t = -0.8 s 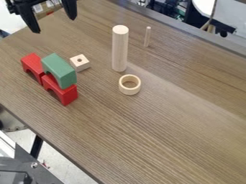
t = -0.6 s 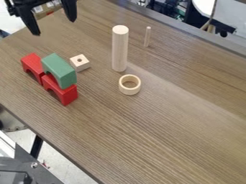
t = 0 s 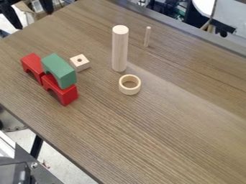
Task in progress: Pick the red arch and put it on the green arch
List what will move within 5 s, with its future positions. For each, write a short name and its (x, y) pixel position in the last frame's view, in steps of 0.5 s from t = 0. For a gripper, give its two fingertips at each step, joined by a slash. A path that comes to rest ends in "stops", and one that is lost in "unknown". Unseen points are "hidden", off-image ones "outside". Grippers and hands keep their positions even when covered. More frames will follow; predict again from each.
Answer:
red arch block: (36, 68) (36, 68) (36, 68) (39, 66) (43, 64) (43, 51) (38, 34) (35, 32) (35, 36) (37, 40) (45, 44)
black robot gripper: (20, 28)/(50, 13) (18, 42)/(48, 28) (20, 57)/(50, 48) (25, 60)/(48, 52) (29, 63)/(47, 55) (28, 50)/(47, 41) (22, 33)/(42, 24) (18, 31)/(39, 21) (17, 35)/(39, 25) (19, 40)/(40, 29) (27, 45)/(49, 33)

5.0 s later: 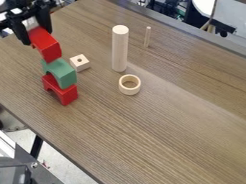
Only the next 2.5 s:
red arch block: (45, 44) (51, 48) (55, 50) (56, 52) (55, 56) (54, 59)
black robot gripper: (27, 45)/(49, 33) (32, 48)/(54, 37) (36, 51)/(58, 39) (37, 52)/(59, 40) (35, 54)/(60, 41) (33, 56)/(62, 42)

